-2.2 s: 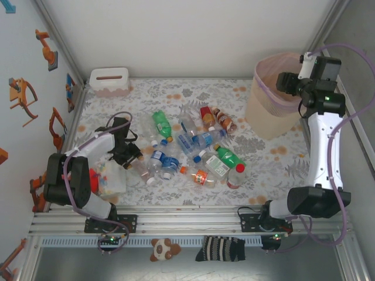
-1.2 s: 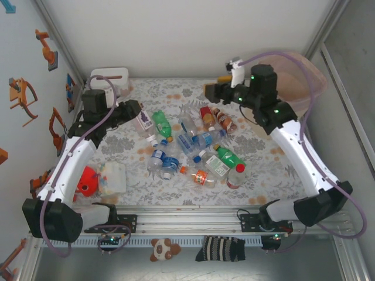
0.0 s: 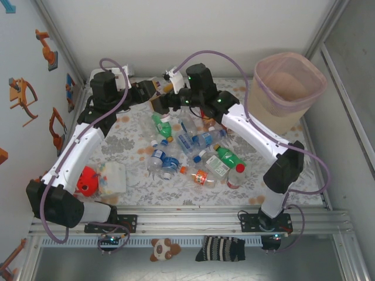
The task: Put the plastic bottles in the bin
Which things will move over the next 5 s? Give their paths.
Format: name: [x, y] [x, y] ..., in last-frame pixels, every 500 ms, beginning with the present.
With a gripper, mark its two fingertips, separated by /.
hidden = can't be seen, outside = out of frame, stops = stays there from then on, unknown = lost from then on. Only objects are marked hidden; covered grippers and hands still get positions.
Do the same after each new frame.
clear bottle with purple label: [159, 101] [160, 99] [163, 96] [183, 83] [234, 65] [273, 68] [289, 83] hidden hidden hidden [291, 98]
robot's left gripper: [150, 86]/[156, 85] [152, 85]/[158, 84] [151, 84]/[159, 83] [146, 82]/[158, 80] [147, 83]/[158, 81] [149, 84]/[160, 83] [153, 87]/[163, 85] [153, 88]/[163, 86] [154, 90]/[164, 87] [152, 99]/[163, 95] [147, 112]/[159, 108]
robot's right gripper: [151, 102]/[163, 92] [152, 104]/[165, 94] [153, 104]/[164, 96] [168, 93]/[180, 86] [225, 65]/[241, 62] [281, 60]/[298, 60] [284, 90]/[299, 89] [280, 104]/[295, 105] [278, 107]/[296, 108] [281, 95]/[301, 98] [284, 80]/[303, 85]

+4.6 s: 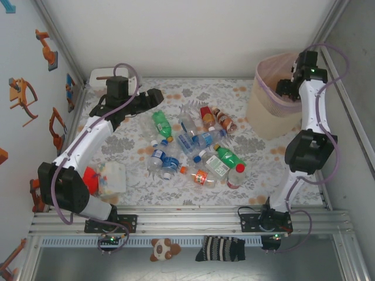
clear unlabelled bottle with white cap: [149, 130] [149, 130] [149, 130] [149, 130] [149, 130] [147, 130] [145, 125] [147, 116] [157, 98] [169, 98] [172, 98]
robot's left gripper: [152, 101]/[163, 97] [146, 116]/[159, 111] [142, 125]/[156, 120] [136, 126]/[150, 120] [139, 126]/[152, 119] [139, 128]/[149, 122] [139, 127]/[148, 121] [138, 104]/[147, 100] [155, 84]/[161, 87] [169, 83]/[173, 90] [174, 83]/[176, 92]
robot's right gripper: [281, 93]/[301, 96] [284, 76]/[303, 81] [273, 72]/[291, 78] [268, 72]/[286, 78] [267, 72]/[285, 78] [264, 72]/[282, 78] [261, 74]/[279, 79] [244, 75]/[260, 77] [207, 82]/[219, 78] [181, 98]/[187, 85] [171, 105]/[175, 91]

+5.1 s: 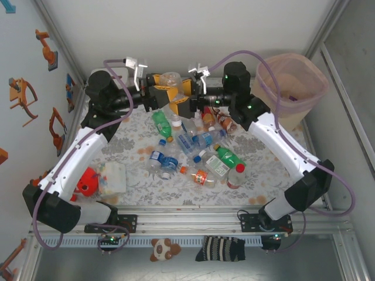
clear unlabelled bottle with white cap: [173, 98] [173, 98] [173, 98] [188, 86] [238, 61] [268, 68] [282, 81] hidden hidden hidden hidden
robot's left gripper: [174, 83]/[177, 92] [175, 82]/[177, 92] [173, 80]/[177, 93] [160, 75]/[169, 92] [157, 78]/[168, 92] [157, 81]/[169, 94] [157, 84]/[169, 96] [157, 83]/[169, 95] [157, 84]/[169, 95] [157, 85]/[169, 96] [155, 91]/[169, 96]
robot's right gripper: [170, 105]/[173, 92] [169, 102]/[171, 91] [169, 100]/[171, 92] [177, 92]/[182, 84] [239, 50]/[250, 51] [292, 52]/[296, 61] [279, 73]/[281, 83] [274, 80]/[277, 92] [276, 76]/[279, 91] [288, 58]/[292, 75] [291, 60]/[296, 76]

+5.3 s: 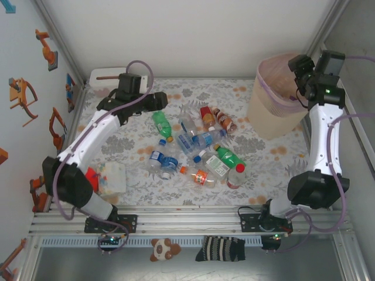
green bottle with yellow cap: [162, 125] [162, 125] [162, 125] [161, 122] [160, 115] [161, 105] [164, 101] [169, 106] [172, 109] [172, 109] [176, 103]
robot's left gripper: [150, 101]/[165, 100] [148, 122]/[161, 115] [153, 124]/[165, 116] [154, 121]/[162, 115] [150, 106]/[158, 101] [151, 89]/[158, 89] [164, 88]/[167, 95] [170, 92]/[173, 101] [171, 93]/[173, 103] [171, 93]/[173, 103] [165, 88]/[171, 102]
robot's right gripper: [293, 63]/[300, 79] [290, 72]/[298, 87] [290, 72]/[298, 87] [290, 72]/[298, 87] [284, 69]/[293, 82] [237, 70]/[246, 72] [196, 94]/[201, 84] [178, 110]/[180, 96] [168, 115]/[169, 104] [169, 114]/[169, 106] [168, 111]/[170, 103]

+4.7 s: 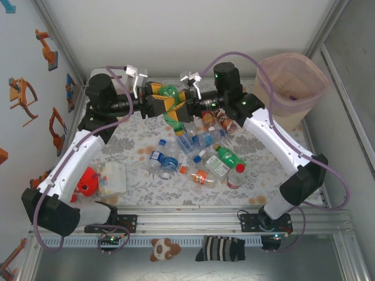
green bottle with yellow cap: [172, 109] [179, 99] [226, 73] [267, 59] [283, 71] [280, 90] [280, 97] hidden hidden hidden hidden
robot's left gripper: [171, 92]/[173, 102] [157, 85]/[165, 99] [154, 87]/[164, 100] [157, 89]/[166, 100] [162, 90]/[171, 99] [166, 93]/[173, 100] [166, 93]/[173, 100] [166, 95]/[173, 102] [164, 96]/[172, 103] [163, 98]/[171, 104] [160, 104]/[169, 108]
robot's right gripper: [168, 114]/[169, 105] [174, 102]/[178, 95] [220, 69]/[228, 66] [265, 52]/[277, 50] [277, 74]/[288, 73] [269, 101]/[278, 100] [259, 112]/[267, 111] [256, 108]/[267, 108] [258, 101]/[272, 103] [265, 92]/[281, 93] [274, 79]/[292, 81]

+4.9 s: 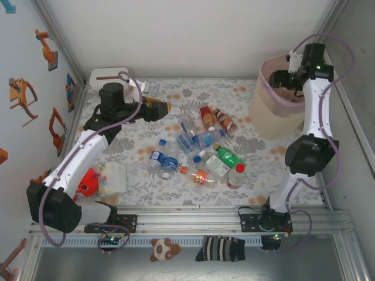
water bottle with blue cap and blue label: [156, 157] [156, 157] [155, 157] [154, 156] [152, 156] [147, 152] [145, 151] [146, 144] [158, 115] [170, 98] [178, 98]
robot's left gripper: [161, 102]/[170, 107] [155, 116]/[166, 118] [149, 143]/[161, 144] [147, 160]/[160, 160] [147, 161]/[158, 161] [142, 162]/[155, 160] [142, 165]/[154, 163] [141, 158]/[153, 157] [157, 127]/[166, 128] [174, 109]/[179, 115] [183, 110]/[185, 119]
robot's right gripper: [272, 82]/[289, 84] [274, 70]/[292, 72] [247, 77]/[264, 77] [240, 79]/[256, 78] [236, 80]/[252, 79] [234, 81]/[250, 79] [233, 81]/[249, 79] [231, 82]/[246, 80] [216, 84]/[228, 81] [194, 91]/[202, 81] [175, 100]/[181, 87]

